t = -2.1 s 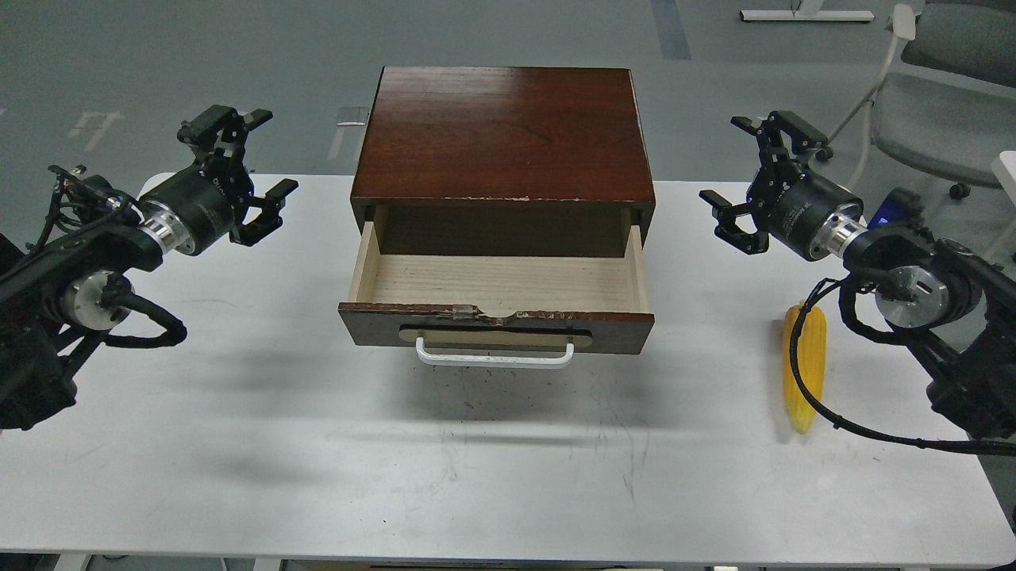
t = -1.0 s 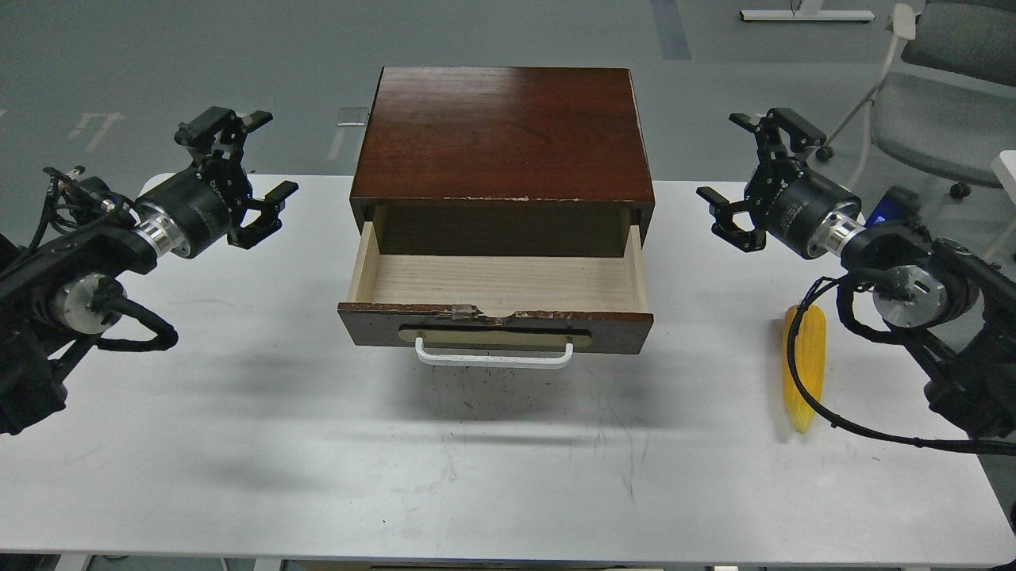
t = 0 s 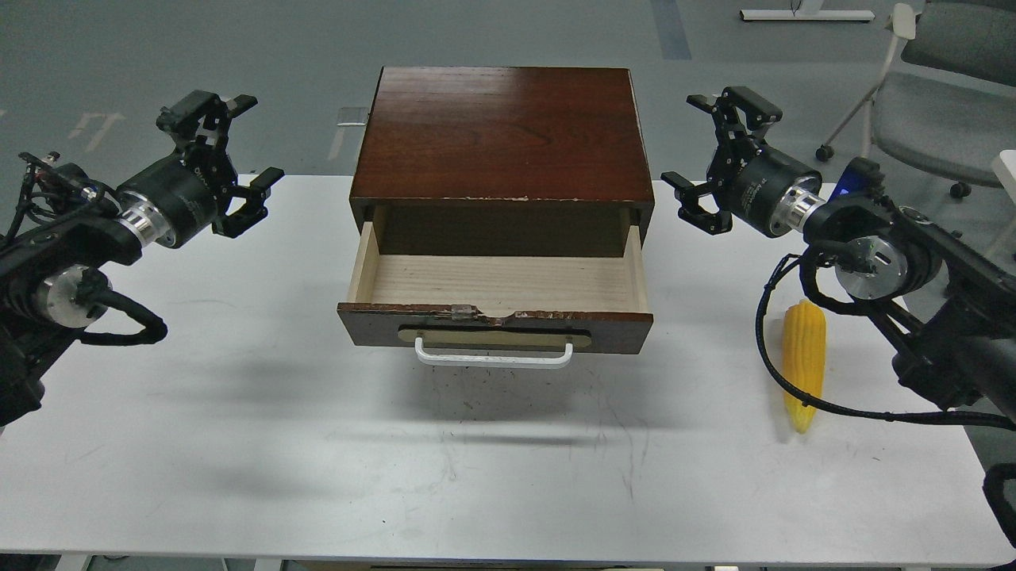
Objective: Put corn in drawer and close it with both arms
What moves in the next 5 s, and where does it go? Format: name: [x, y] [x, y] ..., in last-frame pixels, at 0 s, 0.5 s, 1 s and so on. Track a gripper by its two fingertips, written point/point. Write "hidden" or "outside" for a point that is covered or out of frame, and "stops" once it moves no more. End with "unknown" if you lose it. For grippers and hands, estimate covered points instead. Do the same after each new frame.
yellow corn cob: [805, 365] [805, 365] [805, 365] [805, 365] [805, 365] [809, 365] [816, 365] [767, 218] [616, 147] [515, 225] [503, 259]
robot's left gripper: [243, 91]/[272, 158] [242, 85]/[275, 152] [251, 81]/[285, 148] [262, 76]/[296, 144] [264, 78]/[298, 145] [264, 76]/[298, 144] [252, 79]/[287, 145] [249, 76]/[286, 143] [244, 68]/[281, 136] [228, 56]/[268, 124] [220, 56]/[262, 125]
robot's right gripper: [693, 102]/[667, 172] [714, 104]/[692, 174] [790, 105]/[798, 167] [864, 145]/[884, 200] [878, 277]/[929, 305] [798, 334]/[839, 352] [809, 363]/[809, 363] [773, 139]/[773, 139] [594, 173]/[594, 173] [538, 247]/[540, 229] [526, 285]/[536, 211]

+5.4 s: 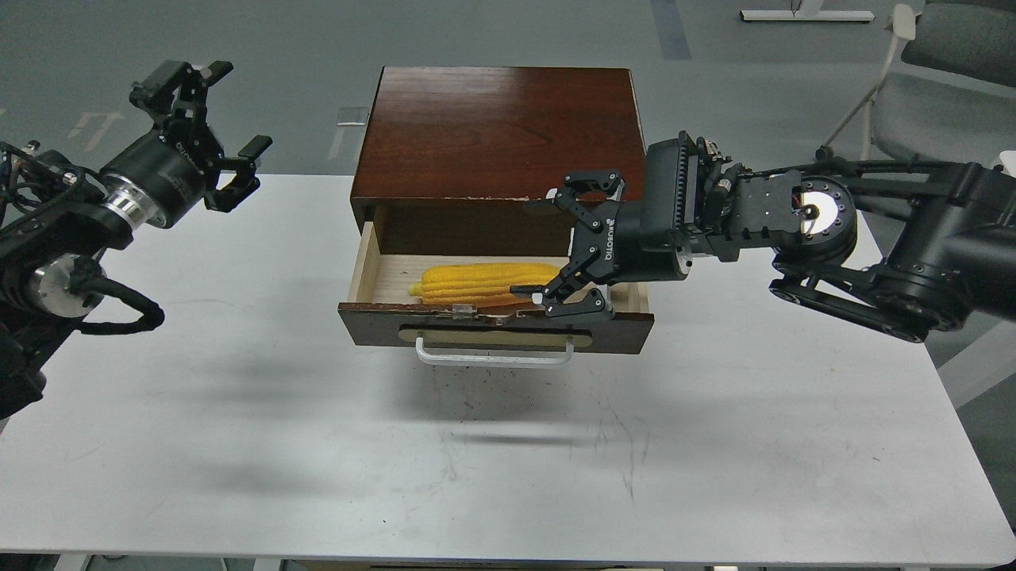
robot's left gripper: [217, 57]/[258, 125] [179, 34]/[224, 105] [176, 16]/[198, 84] outside [284, 99]/[284, 99] [360, 267]/[360, 267] [371, 390]/[371, 390] [417, 400]/[417, 400] [429, 407]/[429, 407] [458, 384]/[458, 384] [458, 364]/[458, 364]
robot's right gripper: [521, 293]/[533, 218] [482, 30]/[536, 25] outside/[785, 8] [873, 3]/[822, 87] [872, 62]/[831, 133] [855, 84]/[817, 152] [849, 108]/[815, 174] [822, 89]/[789, 151] [817, 95]/[777, 154] [846, 115]/[805, 174] [840, 123]/[801, 182]

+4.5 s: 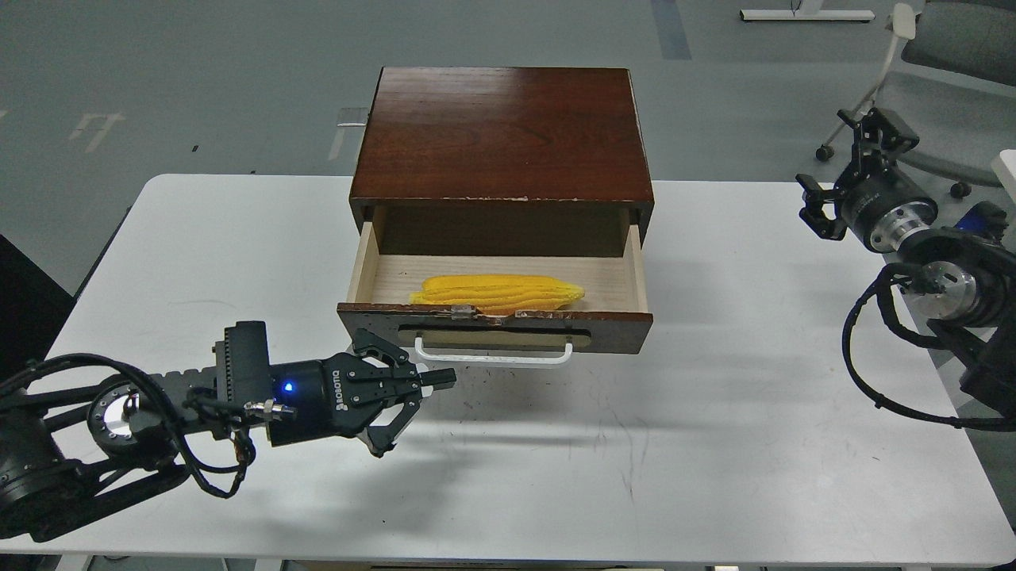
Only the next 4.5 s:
wooden drawer with white handle: [497, 292] [498, 287] [499, 271] [500, 256] [502, 237] [502, 221] [502, 211] stops
robot's left gripper: [457, 380]/[457, 380] [458, 364]/[458, 364] [466, 333]/[466, 333] [465, 313]/[465, 313] [482, 287]/[482, 287] [479, 269]/[479, 269] [479, 258]/[479, 258] [487, 281]/[478, 261] [399, 174]/[373, 154] [213, 50]/[227, 111]
robot's right gripper: [846, 115]/[805, 174] [840, 123]/[800, 182] [836, 129]/[798, 188] [831, 136]/[792, 194] [844, 141]/[805, 199] [842, 147]/[803, 205] [836, 149]/[798, 207] [839, 149]/[800, 208] [838, 143]/[799, 201] [789, 98]/[750, 160]

